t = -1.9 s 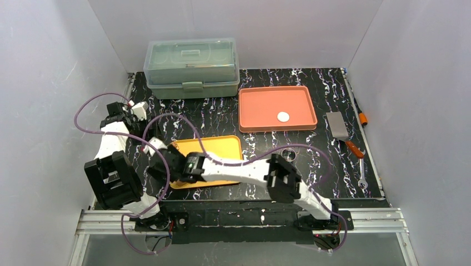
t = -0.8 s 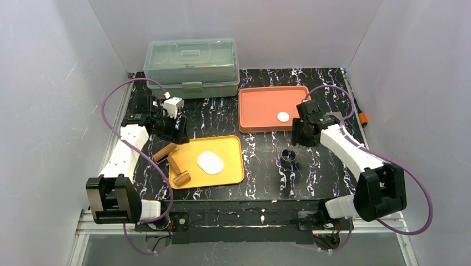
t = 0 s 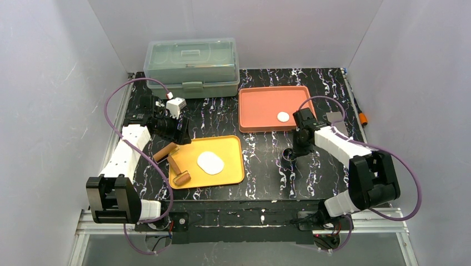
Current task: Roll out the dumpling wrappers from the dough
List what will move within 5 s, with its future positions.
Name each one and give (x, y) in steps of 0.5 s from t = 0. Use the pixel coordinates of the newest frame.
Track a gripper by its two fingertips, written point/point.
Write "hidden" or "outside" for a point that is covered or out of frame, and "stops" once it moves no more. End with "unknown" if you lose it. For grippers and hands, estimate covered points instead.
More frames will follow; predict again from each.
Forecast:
metal ring cutter: (289, 155) (248, 144) (219, 155) (210, 162) stops
robot's left gripper: (179, 136)/(191, 141) (180, 137)/(192, 141) (182, 146)/(193, 149) (185, 148)/(194, 150) (186, 149)/(194, 150) (199, 161)/(204, 161) (203, 164)/(205, 164) (205, 166)/(205, 166) (207, 169)/(207, 169) (206, 168)/(206, 168) (206, 165)/(206, 165)
robot's right gripper: (297, 155)/(297, 155) (263, 136)/(263, 136) (219, 154)/(219, 154) (214, 157)/(214, 157) (217, 159)/(217, 159) (217, 159)/(217, 159) (216, 159)/(216, 159) (215, 160)/(215, 160) (217, 162)/(217, 162) (217, 163)/(217, 163) (217, 159)/(217, 159)

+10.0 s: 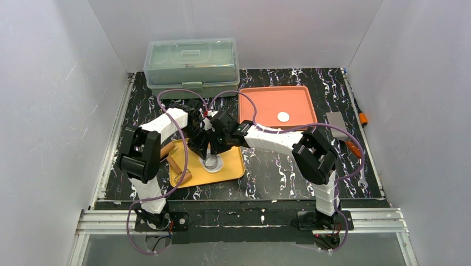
robot's left gripper: (206, 158)/(206, 158) (204, 157)/(208, 158) (203, 150)/(209, 153) (201, 144)/(209, 148) (197, 143)/(210, 150) stops
robot's right gripper: (211, 153)/(216, 151) (218, 143)/(227, 140) (310, 103)/(330, 112) (319, 138)/(336, 151) (339, 138)/(350, 158) (347, 139)/(352, 160) (360, 141)/(362, 158) (364, 136)/(364, 139) (373, 119)/(374, 122) (364, 103)/(368, 105) (359, 100)/(363, 101)

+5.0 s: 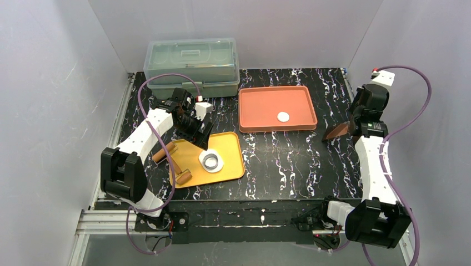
metal spatula with wooden handle: (345, 128) (323, 124) (285, 123) (254, 136) (231, 146) (231, 146) (232, 146) (234, 148) (234, 152) (233, 151) (229, 157)
robot's left gripper: (194, 141)/(208, 148) (195, 148)/(207, 154) (199, 151)/(209, 156) (200, 153)/(209, 157) (201, 153)/(209, 157) (202, 154)/(209, 158) (204, 155)/(208, 157) (207, 157)/(209, 158) stops
robot's right gripper: (360, 101)/(364, 102) (332, 99)/(336, 99) (285, 99)/(288, 96) (229, 131)/(231, 127) (221, 136)/(222, 132) (218, 136)/(219, 132) (222, 132)/(224, 127) (223, 141)/(224, 137) stops

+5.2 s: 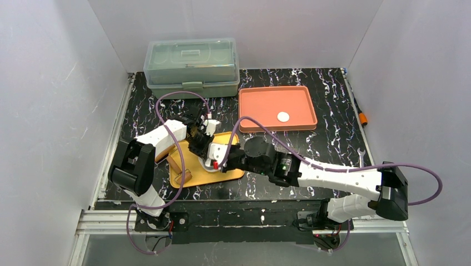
metal spatula with wooden handle: (227, 162) hidden hidden hidden hidden (237, 144) (236, 150) (235, 146) (233, 146) hidden hidden
robot's right gripper: (210, 152)/(211, 148) (206, 162)/(207, 158) (211, 153)/(212, 149) (215, 145)/(216, 141) (213, 126)/(216, 122) (223, 118)/(226, 115) (224, 124)/(227, 121) (228, 118)/(232, 115) (224, 121)/(227, 118) (213, 125)/(215, 121) (216, 125)/(218, 121)

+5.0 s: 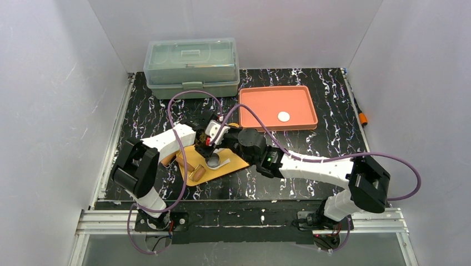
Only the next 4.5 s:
flattened white dough: (216, 157) (217, 157) (218, 157) (218, 157) (218, 157) (218, 157) (218, 157) (217, 156) (212, 153) (207, 151)
metal ring cutter: (213, 160) (214, 160) (222, 156) (229, 151) (228, 152) (228, 151) (228, 151) (228, 151) hidden hidden
metal spatula with wooden handle: hidden (235, 143) (243, 141) (253, 138) (255, 138) (239, 132) (223, 146) (217, 148) (210, 144) (205, 143)
robot's left gripper: (210, 157)/(210, 158) (212, 157)/(213, 157) (220, 152)/(221, 152) (226, 147)/(228, 149) (226, 140)/(232, 147) (192, 119)/(204, 127) (170, 135)/(184, 140) (172, 153)/(181, 156) (174, 164)/(183, 166) (175, 163)/(183, 166)
robot's right gripper: (216, 125)/(218, 121) (225, 116)/(228, 113) (234, 113)/(238, 110) (248, 107)/(252, 105) (246, 109)/(250, 107) (218, 108)/(220, 104) (191, 132)/(193, 128) (184, 130)/(185, 126) (179, 119)/(181, 115) (171, 110)/(174, 107)

